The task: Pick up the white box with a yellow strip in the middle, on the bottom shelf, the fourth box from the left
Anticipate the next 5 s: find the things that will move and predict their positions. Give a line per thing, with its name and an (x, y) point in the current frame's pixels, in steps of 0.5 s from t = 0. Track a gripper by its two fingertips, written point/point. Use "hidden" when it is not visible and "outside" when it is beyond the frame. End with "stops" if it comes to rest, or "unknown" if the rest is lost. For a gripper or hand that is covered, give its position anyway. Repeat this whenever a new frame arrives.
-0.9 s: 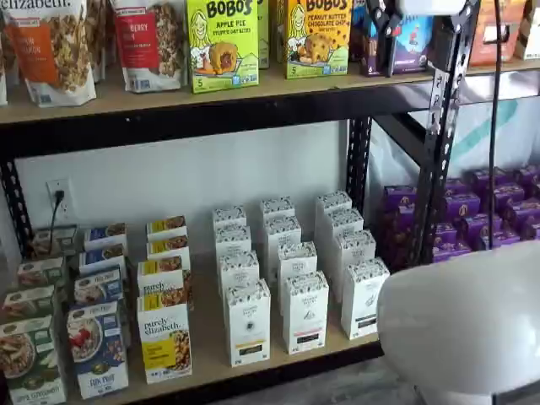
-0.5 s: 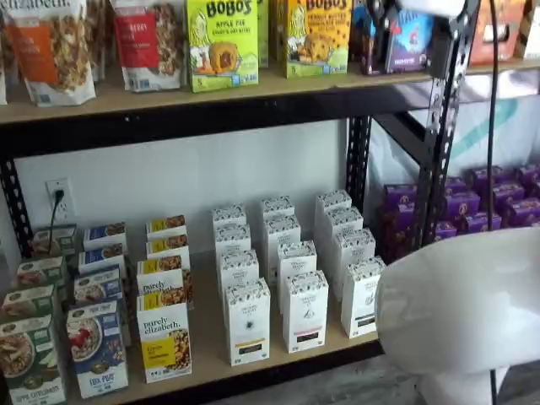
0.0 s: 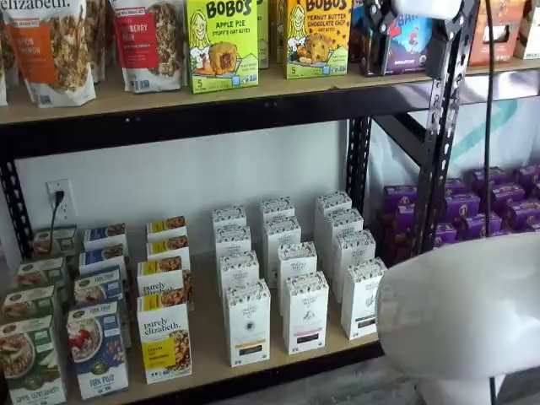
gripper: (379, 67)/(432, 72) (367, 75)/(417, 79) (355, 99)/(403, 100) (338, 145)/(384, 143) (320, 182)/(364, 178) (297, 206)/(339, 201) (282, 223)/(323, 218) (277, 238)/(316, 232) (272, 256)/(308, 250) (271, 268)/(306, 262) (267, 277)/(301, 270)

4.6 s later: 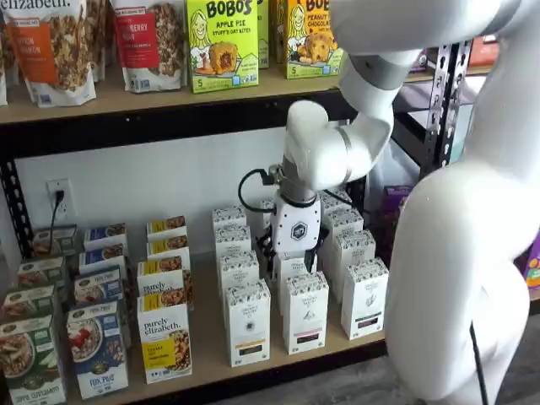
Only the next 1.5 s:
gripper: (272, 271)/(307, 264) (266, 277)/(299, 270) (258, 281)/(290, 274) (250, 283)/(281, 277)

